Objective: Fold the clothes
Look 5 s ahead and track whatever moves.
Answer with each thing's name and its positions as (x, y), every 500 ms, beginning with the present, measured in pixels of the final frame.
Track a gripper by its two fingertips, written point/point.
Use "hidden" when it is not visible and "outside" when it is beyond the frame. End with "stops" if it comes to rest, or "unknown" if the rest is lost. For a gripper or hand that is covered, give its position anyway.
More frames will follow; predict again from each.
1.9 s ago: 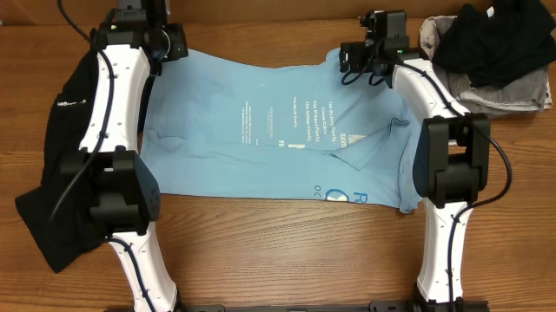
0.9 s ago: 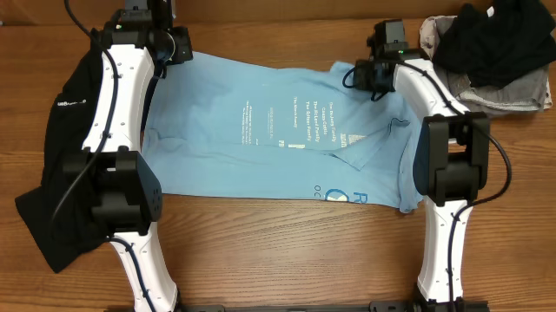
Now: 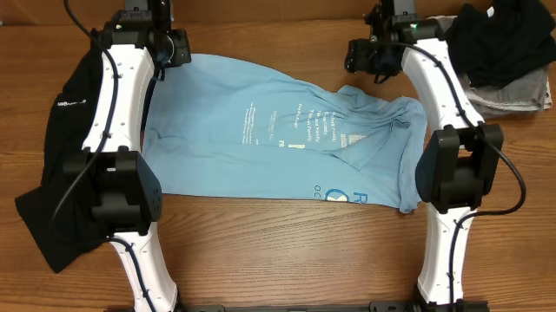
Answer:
light blue printed T-shirt: (278, 136) (278, 136) (278, 136) (278, 136) (280, 133) (283, 127) (283, 130) (282, 139) (282, 153) (284, 156) (285, 158)
robot's left gripper: (177, 54)/(177, 54) (177, 54)/(177, 54) (177, 55)/(177, 55) (175, 55)/(175, 55) (174, 52)/(175, 52) (168, 40)/(169, 40) (164, 58)/(165, 58) (166, 76)/(167, 76) (163, 91)/(163, 91) (163, 116)/(177, 115) (156, 130)/(180, 128)
robot's right gripper: (346, 64)/(371, 66) (344, 80)/(364, 81) (345, 82)/(360, 83) (345, 88)/(358, 88) (351, 74)/(351, 74) (359, 27)/(359, 27) (374, 62)/(374, 62) (377, 74)/(377, 74) (393, 134)/(394, 134) (381, 142)/(397, 147) (377, 141)/(401, 148)

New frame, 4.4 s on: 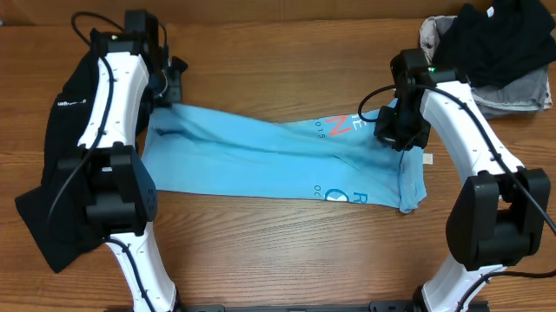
light blue printed T-shirt: (283, 156) (285, 158) (286, 160) (284, 157) (278, 152) (272, 147) (282, 148) (295, 151) (308, 154) stops
robot's left gripper: (166, 107)/(170, 107) (161, 126)/(181, 124) (128, 147)/(162, 140) (143, 149)/(171, 145) (161, 155)/(161, 155) (141, 112)/(142, 112) (174, 105)/(174, 105) (234, 114)/(234, 114) (259, 118)/(261, 118) (261, 123)/(264, 124) (268, 133)/(296, 141)
robot's right gripper: (384, 144)/(395, 147) (378, 141)/(400, 148) (375, 140)/(399, 147) (374, 140)/(399, 147) (374, 141)/(397, 147) (379, 150)/(379, 150) (376, 151)/(376, 151) (400, 125)/(403, 126) (413, 126)/(418, 129) (412, 125)/(419, 128) (410, 123)/(421, 128)

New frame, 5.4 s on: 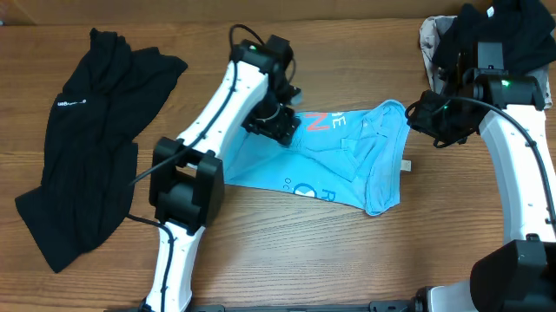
light blue printed T-shirt: (308, 154) (308, 154) (308, 154) (308, 154) (308, 154) (308, 154) (308, 154) (308, 154) (307, 154) (321, 157) (333, 158)
robot's left gripper: (258, 131)/(285, 142) (248, 123)/(265, 131) (259, 134)/(262, 136) (276, 141)/(276, 141) (293, 159)/(309, 168) (290, 113)/(315, 128) (262, 67)/(293, 82) (214, 65)/(246, 75) (208, 65)/(241, 74) stops
robot's right gripper: (408, 122)/(423, 128) (408, 122)/(423, 128) (407, 121)/(425, 128) (407, 119)/(425, 127) (406, 119)/(425, 127) (393, 135)/(421, 147) (378, 148)/(407, 161) (371, 148)/(402, 161) (353, 146)/(376, 156) (380, 164)/(380, 165) (408, 157)/(409, 158)

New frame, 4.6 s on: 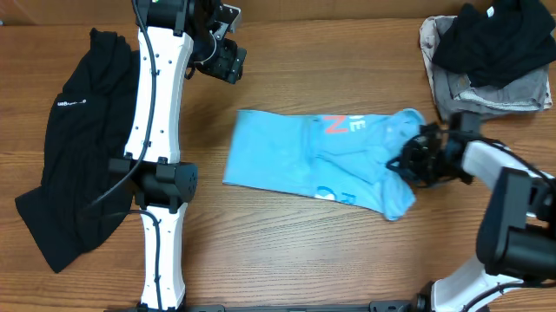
light blue printed T-shirt: (324, 158) (335, 159) (296, 152) (287, 152) (287, 154) (287, 155) (287, 155) (287, 155) (285, 154) stops
robot's left gripper: (208, 65)/(241, 74) (208, 64)/(240, 74) (189, 52)/(224, 61) (161, 52)/(198, 56) stops
robot's right gripper: (391, 166)/(391, 167) (401, 148)/(402, 148) (293, 129)/(295, 129) (252, 149)/(279, 145) (285, 130)/(307, 127) (294, 138)/(315, 136) (305, 127)/(327, 127) (308, 126)/(308, 126) (255, 102)/(273, 100) (276, 151)/(306, 148) (288, 165)/(288, 165)

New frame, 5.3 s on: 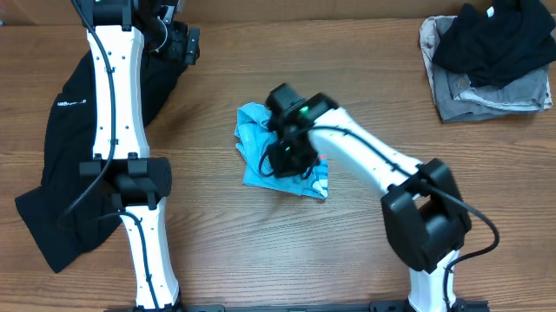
light blue printed T-shirt: (283, 152) (282, 155) (281, 156) (301, 150) (335, 136) (354, 121) (354, 121) (355, 122) (363, 117) (446, 72) hidden
robot's left gripper: (161, 49)/(198, 54) (155, 48)/(193, 51) (155, 48)/(193, 51) (155, 47)/(193, 51) (155, 47)/(193, 49) (156, 45)/(193, 48) (156, 45)/(193, 47) (156, 45)/(193, 47) (156, 45)/(194, 47) (156, 43)/(193, 45) (155, 36)/(193, 37)
robot's right gripper: (280, 176)/(280, 176) (236, 210)/(261, 200) (300, 143)/(332, 144) (321, 167)/(324, 167) (376, 133)/(392, 136) (350, 95)/(378, 96) (314, 118)/(351, 109) (322, 132)/(345, 126) (355, 128)/(356, 127) (465, 22)/(467, 22) outside

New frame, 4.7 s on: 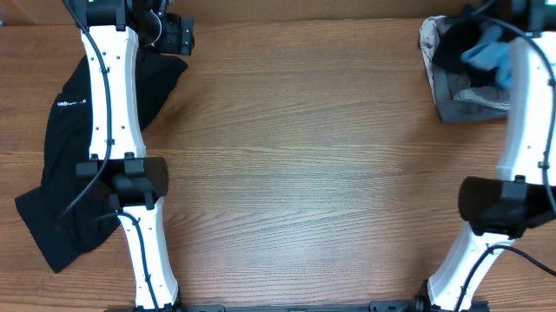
light blue printed T-shirt: (495, 55) hidden hidden hidden (495, 32) stops
robot's left gripper: (156, 41)/(193, 43) (154, 30)/(193, 31) stops
robot's right gripper: outside outside (461, 23)/(508, 14) (473, 1)/outside (451, 20)/(515, 1) (440, 30)/(500, 19) (444, 86)/(512, 77) (408, 156)/(456, 152) (400, 171)/(444, 168) (398, 176)/(441, 174) (398, 176)/(441, 174)

